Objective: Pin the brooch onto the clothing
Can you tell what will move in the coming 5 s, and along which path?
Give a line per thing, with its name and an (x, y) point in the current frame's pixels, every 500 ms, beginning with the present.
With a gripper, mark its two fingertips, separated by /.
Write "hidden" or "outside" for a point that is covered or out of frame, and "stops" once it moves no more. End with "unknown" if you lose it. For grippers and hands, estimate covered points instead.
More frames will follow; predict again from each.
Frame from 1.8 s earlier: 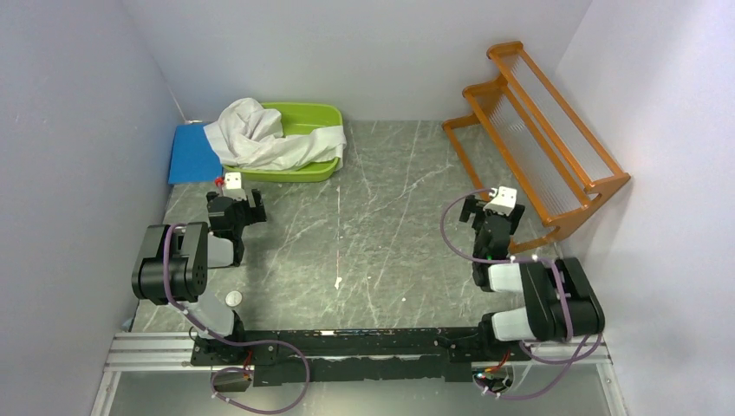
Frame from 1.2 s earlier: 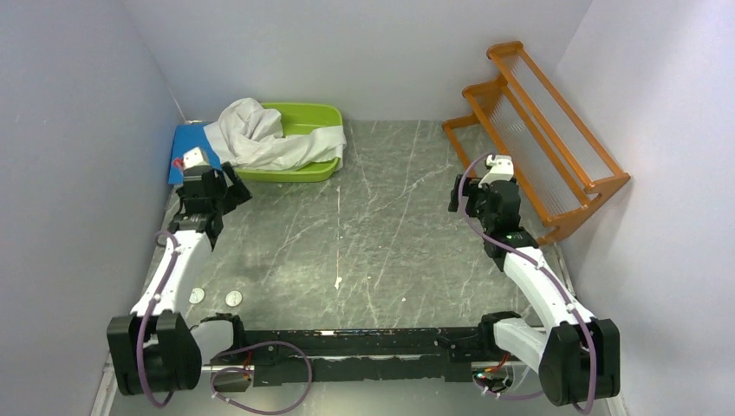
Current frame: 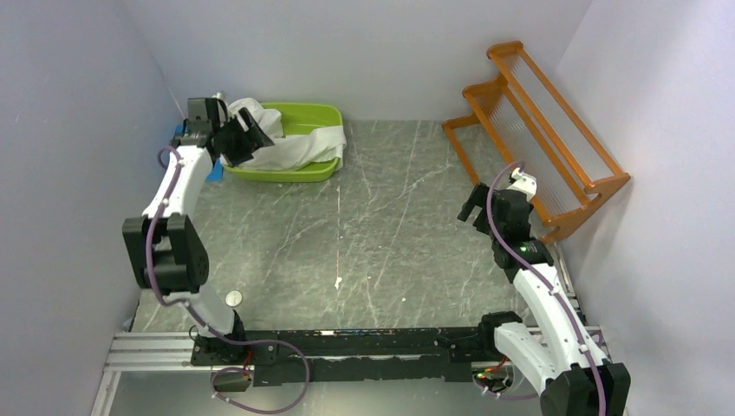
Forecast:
white button-up shirt: (269, 140) (274, 141) (279, 142) (317, 136) (344, 204) (365, 256) (368, 267) (366, 265) (365, 263) (364, 263) (367, 268)
green plastic basin: (284, 141) (283, 141) (283, 141) (267, 158) stops
robot's left gripper: (253, 156)/(272, 143) (263, 163)/(279, 153) (270, 135)/(270, 135) (302, 50)/(302, 50) (342, 69)/(343, 69) (328, 199)/(355, 189) (276, 238)/(299, 218) (254, 229)/(277, 209) (236, 221)/(261, 202) (234, 219)/(260, 200) (252, 225)/(275, 205)
robot's right gripper: (466, 205)/(498, 219) (459, 216)/(490, 229) (459, 210)/(490, 223) (457, 181)/(489, 193) (457, 177)/(489, 186) (436, 190)/(465, 195) (378, 221)/(405, 213) (327, 208)/(351, 195) (306, 199)/(322, 192) (318, 205)/(318, 204) (360, 210)/(361, 210)

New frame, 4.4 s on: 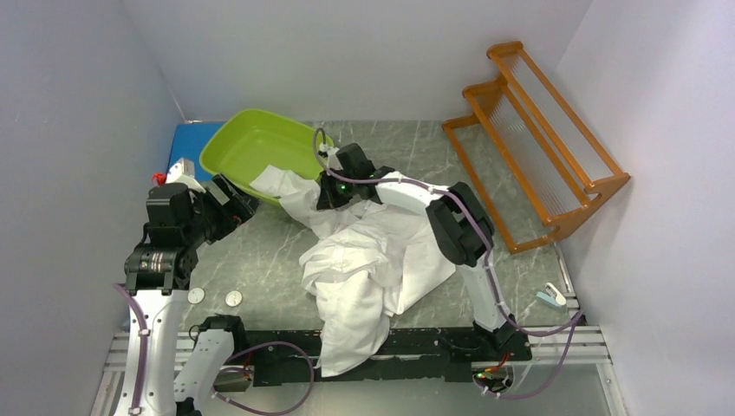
green plastic basin: (266, 157) (266, 157) (266, 157) (273, 148) (280, 139) stops
robot's left gripper: (234, 218)/(259, 200) (249, 226)/(272, 206) (266, 222)/(281, 208) (261, 211)/(272, 201) (276, 191)/(283, 180) (281, 187)/(289, 174) (274, 231)/(288, 214) (309, 268)/(328, 257) (329, 254)/(342, 249) (315, 253)/(329, 248) (329, 243)/(337, 240)
robot's right gripper: (317, 208)/(318, 208) (351, 200)/(351, 199) (387, 253)/(403, 247) (390, 248)/(412, 241) (395, 247)/(417, 240) (397, 247)/(421, 240) (393, 258)/(416, 253) (403, 275)/(425, 279) (411, 280)/(426, 288) (414, 274)/(415, 274) (416, 256)/(417, 256)

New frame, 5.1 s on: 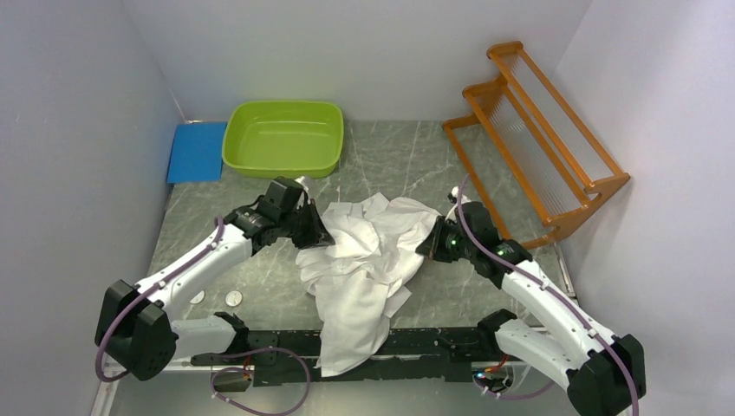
white button-up shirt: (362, 270) (374, 246) (374, 245) (374, 244) (374, 245) (377, 258) (380, 265) stops
green plastic basin: (284, 139) (284, 139) (284, 139) (284, 139) (284, 139) (284, 139) (284, 139) (284, 139) (258, 137) (247, 136) (245, 136)
robot's left gripper: (334, 241)/(334, 241) (307, 152)/(307, 152) (182, 120)/(182, 120) (134, 123)/(134, 123) (252, 131)/(252, 131) (311, 159)/(323, 161) (332, 152)/(357, 156) (356, 162)/(362, 162) (328, 153)/(328, 153) (321, 161)/(338, 157) (295, 191)/(319, 184)
robot's right gripper: (418, 249)/(419, 249) (457, 149)/(458, 149) (583, 125)/(584, 124) (597, 128)/(598, 127) (503, 149)/(504, 149) (479, 180)/(485, 182) (435, 210)/(457, 215) (411, 248)/(431, 253) (410, 252)/(430, 257) (411, 247)/(432, 252) (417, 258)/(440, 266)

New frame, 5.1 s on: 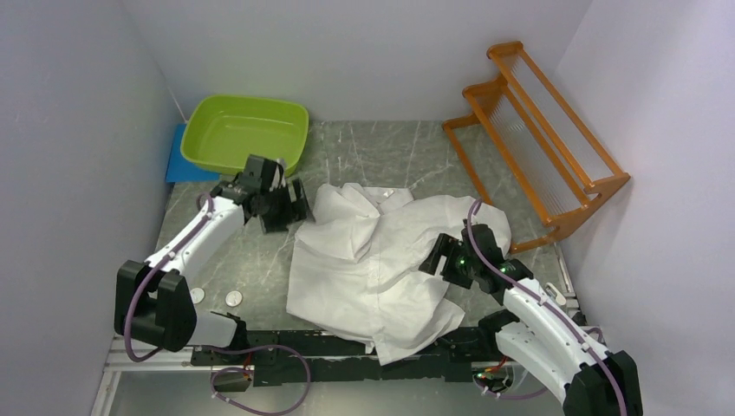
white button-up shirt: (382, 263) (384, 263) (385, 258) (386, 244) (385, 247) (385, 246) (384, 246) (386, 233) (385, 205) (368, 199) (355, 191)
robot's left gripper: (289, 228)/(314, 219) (291, 281)/(312, 268) (315, 241)/(315, 241) (293, 203)/(316, 191) (282, 269)/(303, 254) (291, 302)/(307, 285) (306, 288)/(310, 283) (299, 245)/(299, 245) (260, 129)/(260, 129) (162, 74)/(162, 74) (212, 53)/(212, 53)
robot's right gripper: (421, 267)/(444, 276) (425, 278)/(443, 288) (426, 246)/(427, 247) (423, 195)/(443, 205) (435, 258)/(452, 268) (448, 263)/(464, 275) (452, 266)/(455, 268) (450, 230)/(451, 230) (492, 120)/(492, 120) (574, 85)/(575, 85) (537, 75)/(537, 75)

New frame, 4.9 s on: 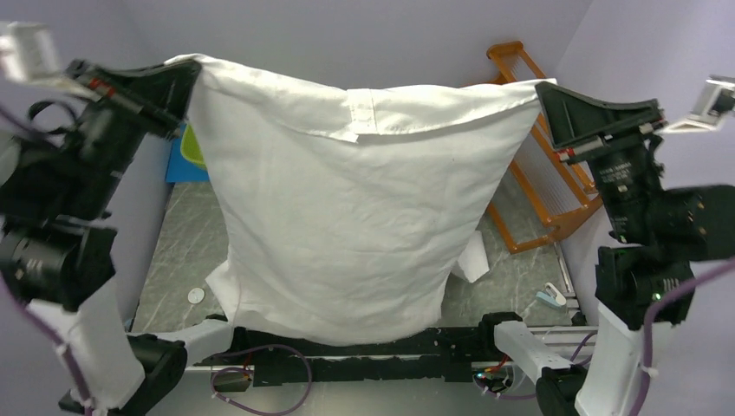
white button-up shirt: (353, 194) (372, 167) (377, 144) (373, 216) (362, 243) (359, 249) (359, 249) (359, 249) (359, 249) (359, 249) (361, 230)
robot's left gripper: (198, 57)/(198, 57) (259, 48)/(259, 48) (242, 77)/(242, 77) (259, 231)/(259, 231) (233, 261)/(264, 251) (279, 239)/(305, 231) (322, 235)/(345, 234) (345, 173)/(367, 175) (345, 180)/(364, 180) (358, 185)/(361, 185) (346, 152)/(346, 152)
robot's right gripper: (542, 78)/(543, 78) (506, 46)/(506, 46) (522, 84)/(523, 84) (464, 239)/(464, 240) (460, 252)/(485, 268) (430, 239)/(453, 253) (423, 221)/(447, 231) (402, 169)/(422, 174) (397, 182)/(411, 186) (396, 185)/(397, 185) (394, 149)/(395, 149)

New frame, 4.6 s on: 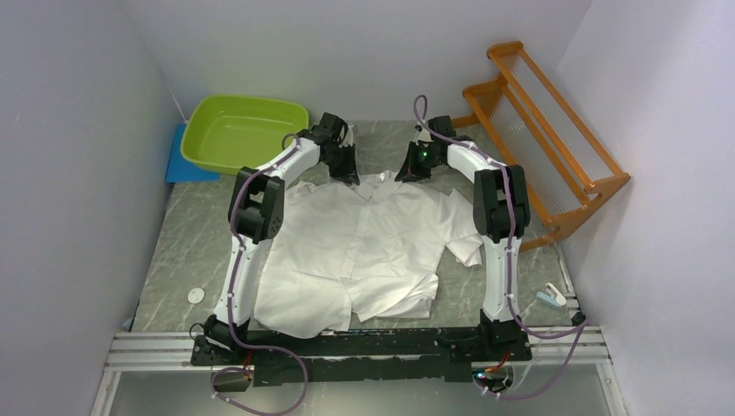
white button-up shirt: (359, 248) (362, 223) (366, 214) (366, 214) (366, 214) (366, 214) (367, 214) (370, 221) (370, 237) (369, 245) (369, 249)
robot's left gripper: (358, 183)/(358, 183) (343, 137)/(343, 137) (312, 134)/(338, 131) (312, 219)/(337, 216) (282, 262)/(310, 252) (264, 290)/(290, 274) (285, 283)/(285, 283) (290, 290)/(290, 290) (278, 307)/(278, 307) (254, 322)/(282, 300) (273, 271)/(297, 253)
robot's right gripper: (396, 181)/(397, 181) (393, 132)/(394, 133) (396, 125)/(418, 132) (417, 199)/(439, 206) (429, 221)/(442, 225) (436, 226)/(437, 226) (438, 237)/(439, 237) (448, 273)/(449, 274) (464, 295)/(464, 295) (459, 294)/(482, 311) (428, 277)/(448, 291)

